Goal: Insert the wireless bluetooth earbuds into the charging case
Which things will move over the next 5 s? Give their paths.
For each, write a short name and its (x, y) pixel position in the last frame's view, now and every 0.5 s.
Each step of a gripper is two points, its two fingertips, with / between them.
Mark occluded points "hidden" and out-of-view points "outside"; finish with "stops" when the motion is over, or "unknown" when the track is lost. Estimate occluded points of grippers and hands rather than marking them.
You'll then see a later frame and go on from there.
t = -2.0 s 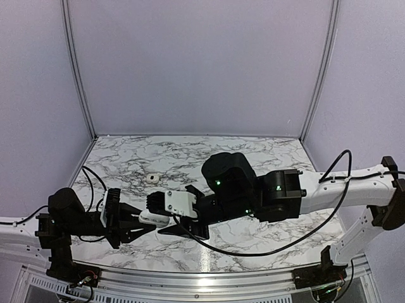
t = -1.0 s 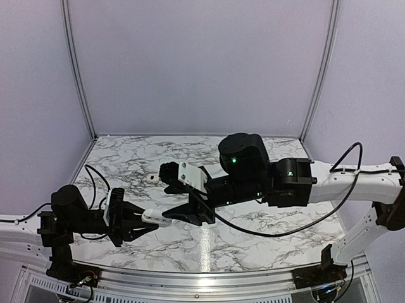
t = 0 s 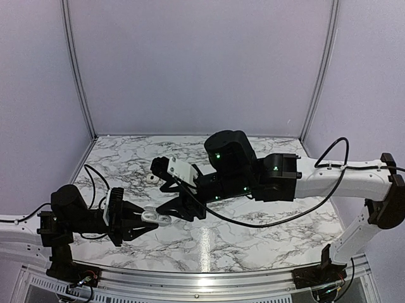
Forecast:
white earbud charging case: (156, 217) (161, 215) (165, 213) (167, 215) (166, 214) (163, 213) (160, 213) (159, 212) (158, 210) stops
robot's left gripper: (157, 216)/(157, 225) (160, 214)/(161, 223) (164, 213)/(166, 221) (165, 215)/(166, 223) (165, 214)/(166, 222) (160, 212)/(161, 220) (157, 213)/(158, 221) (157, 212)/(158, 221) (156, 210)/(157, 218) stops
robot's right gripper: (158, 210)/(162, 190) (158, 212)/(160, 197) (160, 214)/(161, 206) (162, 215)/(163, 209) (163, 213)/(163, 211) (157, 211)/(157, 211) (154, 212)/(154, 211) (153, 212)/(153, 211) (151, 217)/(153, 208) (156, 213)/(157, 202) (156, 209)/(157, 203)

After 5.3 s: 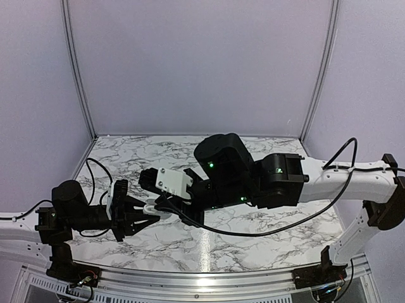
white earbud charging case: (158, 208) (157, 208) (157, 208) (157, 208) (158, 208) (158, 208) (157, 210) (158, 207) (160, 202) (161, 199) (161, 196)
robot's left gripper: (157, 209)/(158, 217) (157, 208)/(158, 217) (157, 208)/(158, 217) (156, 209)/(157, 217) (157, 209)/(158, 217) (157, 210)/(158, 219) (156, 208)/(156, 217) (156, 209)/(157, 217) (161, 204)/(162, 212) (163, 201)/(164, 208) (162, 198)/(163, 205)
robot's right gripper: (156, 208)/(157, 204) (155, 211)/(155, 207) (154, 209)/(154, 207) (154, 206)/(154, 205) (155, 214)/(157, 195) (162, 221)/(164, 186) (160, 232)/(158, 208) (158, 227)/(159, 207) (161, 219)/(164, 199) (164, 213)/(167, 196) (162, 218)/(169, 187)

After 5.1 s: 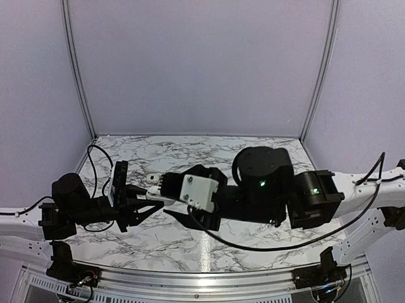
white earbud charging case: (161, 196) (161, 199) (162, 203) (166, 208) (172, 212) (175, 215) (175, 217) (174, 217) (170, 214) (167, 215) (167, 220)
robot's left gripper: (161, 196)/(162, 204) (162, 200)/(162, 208) (162, 203)/(162, 211) (165, 209)/(166, 217) (168, 211)/(169, 220) (171, 215)/(172, 224) (171, 217)/(172, 226) (169, 216)/(170, 225) (167, 210)/(168, 219) (165, 214)/(166, 223) (165, 221)/(165, 230)
robot's right gripper: (166, 209)/(173, 179) (162, 210)/(164, 199) (163, 206)/(165, 198) (162, 198)/(163, 190) (165, 217)/(166, 210) (169, 217)/(169, 211) (169, 218)/(170, 212) (168, 215)/(168, 214) (166, 208)/(166, 207) (164, 213)/(164, 212) (162, 221)/(162, 220)

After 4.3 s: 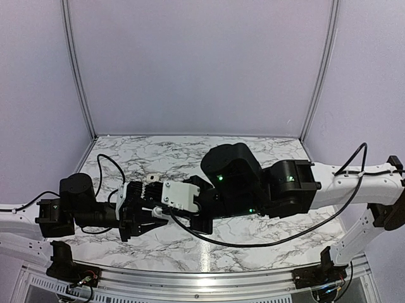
white earbud charging case: (167, 213) (167, 218) (166, 223) (166, 222) (165, 215) stops
robot's left gripper: (165, 211)/(166, 220) (165, 218)/(165, 227) (165, 224)/(164, 233) (164, 223)/(164, 232) (164, 215)/(164, 224) stops
robot's right gripper: (164, 211)/(165, 210) (163, 217)/(163, 216) (161, 224)/(161, 224) (161, 223)/(161, 221) (166, 220)/(167, 209) (164, 213)/(171, 184) (160, 218)/(167, 188) (162, 214)/(169, 188) (164, 214)/(168, 190) (161, 219)/(165, 195) (162, 216)/(165, 195)

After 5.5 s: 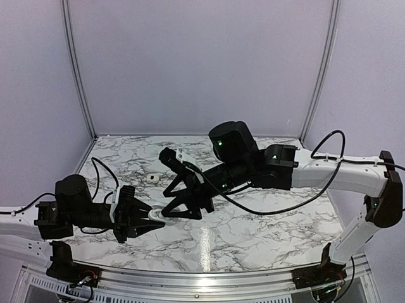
white earbud charging case: (163, 215) (163, 216) (163, 215) (163, 216) (163, 216) (162, 214) (163, 206) (166, 196) (168, 185) (175, 181) (183, 183)
robot's left gripper: (163, 215)/(163, 224) (163, 216)/(163, 225) (162, 215)/(163, 224) (163, 215)/(163, 224) (163, 215)/(163, 225) (163, 213)/(163, 223) (160, 208)/(161, 218) (160, 200)/(162, 207) (161, 186)/(166, 187) (177, 182)/(182, 182) (178, 184)/(187, 182)
robot's right gripper: (164, 212)/(166, 194) (164, 214)/(165, 198) (163, 217)/(164, 200) (159, 215)/(160, 194) (156, 211)/(158, 192) (159, 212)/(160, 192) (163, 222)/(158, 205) (173, 211)/(172, 190) (200, 185)/(208, 168) (202, 186)/(211, 169) (204, 187)/(213, 170)

